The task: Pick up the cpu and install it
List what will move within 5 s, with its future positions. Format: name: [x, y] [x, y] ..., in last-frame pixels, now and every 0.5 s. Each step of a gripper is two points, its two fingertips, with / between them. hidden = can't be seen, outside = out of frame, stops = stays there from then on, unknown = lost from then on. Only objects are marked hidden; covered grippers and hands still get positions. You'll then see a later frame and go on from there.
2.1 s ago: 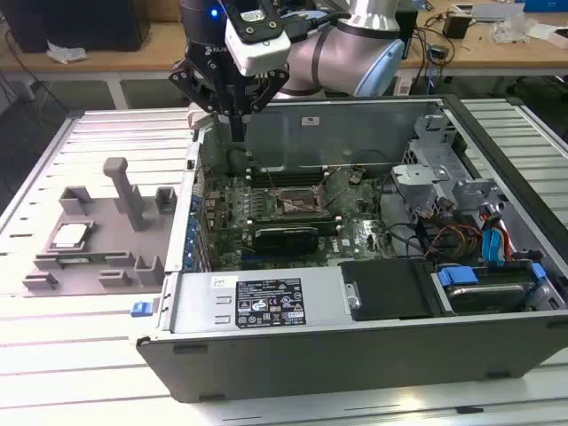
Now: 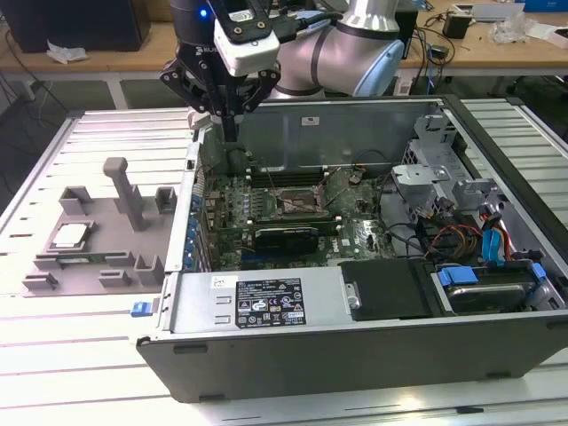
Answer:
gripper: [234, 146]/[234, 146] [230, 146]/[230, 146] [226, 146]/[225, 146] [221, 146]/[220, 146] [215, 146]/[214, 146] [208, 147]/[208, 147] [202, 147]/[201, 147] [195, 147]/[194, 147] [189, 148]/[189, 148] [183, 148]/[182, 148] [176, 148]/[175, 148]

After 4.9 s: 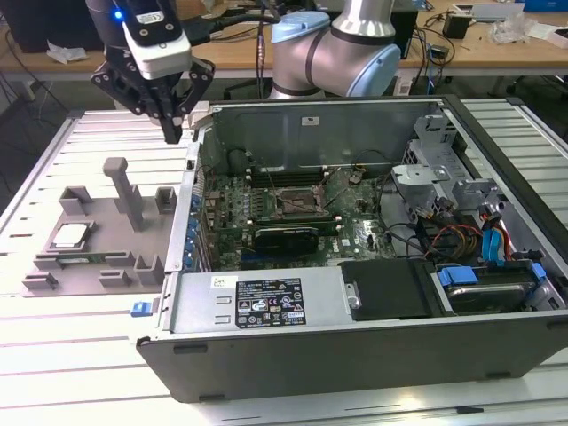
gripper: [177, 148]/[176, 148] [172, 149]/[171, 149] [163, 151]/[163, 151] [152, 154]/[152, 154] [137, 156]/[137, 156] [126, 157]/[126, 157] [113, 160]/[113, 160] [100, 163]/[100, 163] [85, 169]/[85, 169] [79, 173]/[78, 173] [71, 178]/[70, 178]

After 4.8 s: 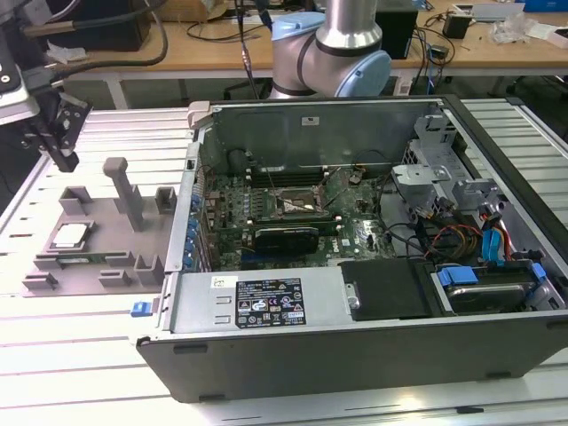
gripper: [73, 176]/[73, 176] [67, 180]/[66, 180] [62, 185]/[61, 185] [63, 186]/[63, 186] [65, 185]/[65, 185] [67, 187]/[67, 187] [68, 188]/[68, 188] [68, 188]/[68, 188] [68, 188]/[68, 188] [67, 189]/[67, 190] [65, 192]/[65, 192]

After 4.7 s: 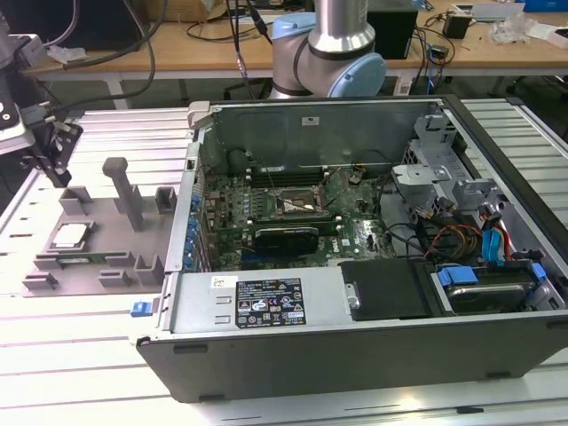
gripper: [66, 190]/[66, 190] [63, 194]/[63, 194] [60, 198]/[59, 198] [58, 205]/[57, 205] [58, 209]/[58, 209] [59, 213]/[59, 213] [61, 217]/[61, 217] [64, 222]/[63, 222] [66, 226]/[66, 227] [68, 230]/[68, 230] [70, 233]/[70, 233]

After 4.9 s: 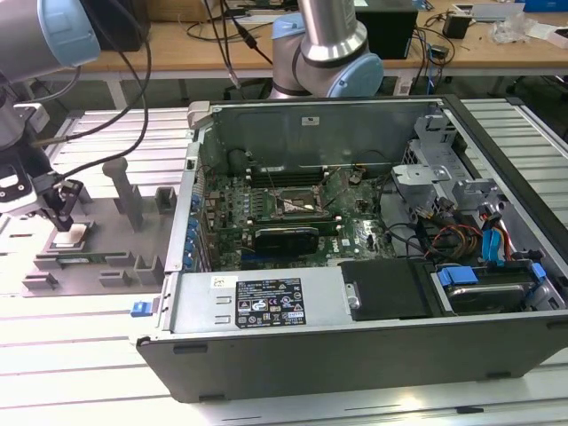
gripper: [70, 232]/[69, 232] [71, 236]/[71, 236] [71, 236]/[71, 236] [72, 236]/[70, 236] [79, 235]/[63, 236] [85, 234]/[55, 236] [87, 233]/[53, 236] [87, 234]/[53, 236] [89, 236]/[55, 238] stops

